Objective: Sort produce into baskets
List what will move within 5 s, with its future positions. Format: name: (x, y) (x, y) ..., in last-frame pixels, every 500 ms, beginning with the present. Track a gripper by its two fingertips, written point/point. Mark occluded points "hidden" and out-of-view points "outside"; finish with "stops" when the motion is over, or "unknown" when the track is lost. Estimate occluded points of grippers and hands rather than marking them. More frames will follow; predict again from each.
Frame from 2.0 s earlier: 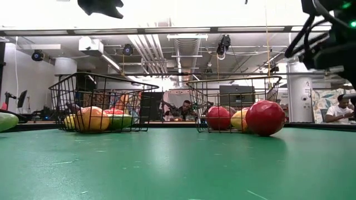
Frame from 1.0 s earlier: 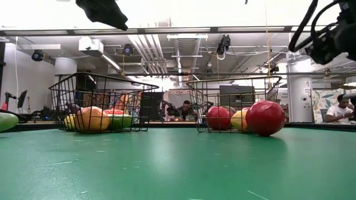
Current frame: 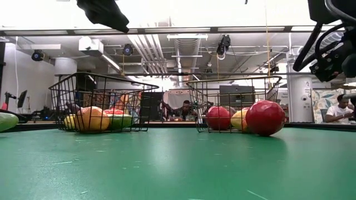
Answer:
yellow lemon: hidden hidden (270, 45) (239, 68) (240, 86) (240, 104) (241, 115) stops
green cucumber: (3, 122) (3, 122) (3, 122) (3, 122) (3, 122) (3, 122) (3, 122) (3, 122) (4, 123) (29, 51) (71, 30)
left gripper: (128, 32)/(129, 23) (122, 25)/(121, 14) (111, 12)/(112, 8) (100, 21)/(101, 18) (62, 51)/(62, 48) (23, 82)/(23, 79) (0, 106)/(0, 103) (0, 115)/(0, 111) (0, 123)/(0, 119) (54, 52)/(46, 48) (98, 33)/(90, 28)
right gripper: outside outside (261, 41)/(277, 40) (231, 62)/(243, 60) (226, 63)/(238, 63) (221, 63)/(233, 65) (215, 60)/(227, 64) (209, 53)/(220, 59) (211, 58)/(222, 62) (214, 64)/(224, 67) (215, 66)/(226, 69)

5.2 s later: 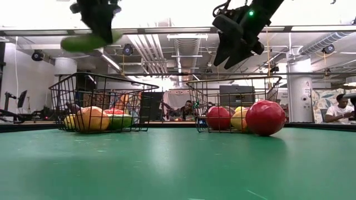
green cucumber: (91, 41) (91, 68) (92, 96) (93, 103) (94, 105) stops
left gripper: (109, 44)/(103, 40) (107, 71)/(103, 68) (109, 91)/(103, 88) outside outside outside outside outside outside outside outside
right gripper: (215, 66)/(226, 69) (215, 66)/(226, 69) (215, 66)/(226, 68) (239, 62)/(250, 65) (270, 57)/(281, 62) (300, 52)/(311, 58) (284, 74)/(300, 75) (262, 82)/(291, 83) (257, 89)/(293, 91) (251, 96)/(288, 99) (244, 103)/(281, 104)

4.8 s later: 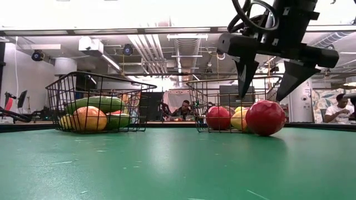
red pomegranate: (265, 118) (265, 118) (261, 118) (253, 112) (226, 50) (235, 69) (222, 98) (232, 103) stops
left gripper: outside outside outside outside outside outside (95, 6)/(97, 3) (81, 23)/(85, 20) (88, 25)/(91, 22) (101, 12)/(102, 9) (103, 9)/(105, 7)
right gripper: (241, 99)/(278, 102) (250, 108)/(285, 107) (245, 121)/(279, 123) (239, 118)/(273, 117) (216, 51)/(239, 56) (230, 72)/(245, 69) (231, 72)/(248, 72) (239, 28)/(252, 41) outside (319, 13)/(323, 14) outside

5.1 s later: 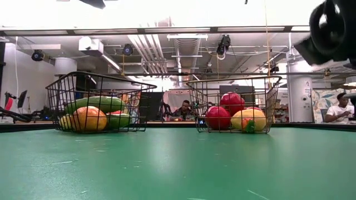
orange carrot: hidden hidden (337, 71) hidden hidden (126, 2) (112, 23) (92, 60) (75, 99) (71, 107) (71, 107)
left gripper: (103, 9)/(105, 6) (107, 8)/(109, 6) (123, 8)/(125, 6) (122, 6)/(126, 2) outside (107, 13)/(123, 3) (107, 34)/(109, 26) (107, 55)/(100, 50) (108, 66)/(100, 64) (115, 40)/(119, 31) (119, 16)/(119, 1)
right gripper: outside outside (317, 77)/(331, 69) outside outside outside outside outside outside (228, 9)/(233, 8) outside

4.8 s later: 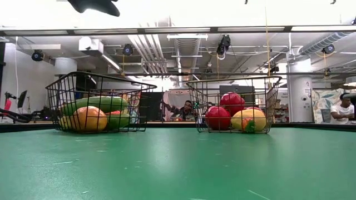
dark maroon fruit: hidden hidden hidden hidden (233, 23) (235, 73) (249, 104) stops
left gripper: (118, 16)/(118, 1) (121, 16)/(122, 2) (122, 17)/(124, 3) (123, 18)/(125, 3) outside outside outside outside outside outside outside
right gripper: outside outside outside outside (218, 28)/(246, 23) (225, 79)/(241, 72) (222, 81)/(235, 78) (216, 73)/(229, 71) (212, 66)/(224, 65) (211, 64)/(223, 64) (210, 63)/(222, 63)

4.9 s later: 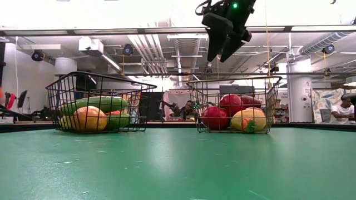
white garlic bulb: hidden hidden hidden hidden hidden hidden (100, 33) (102, 76) (100, 92) hidden hidden
left gripper: outside outside outside outside outside outside (101, 32)/(96, 28) (103, 74)/(101, 70) (106, 86)/(101, 84) (113, 73)/(109, 72) (114, 59)/(120, 54)
right gripper: (210, 62)/(221, 62) (211, 66)/(223, 66) (213, 70)/(225, 70) (213, 70)/(225, 70) (216, 62)/(227, 64) (222, 48)/(230, 54) (227, 35)/(234, 44) (223, 35)/(231, 43) (218, 39)/(227, 45) (216, 55)/(226, 58) (221, 83)/(225, 83)

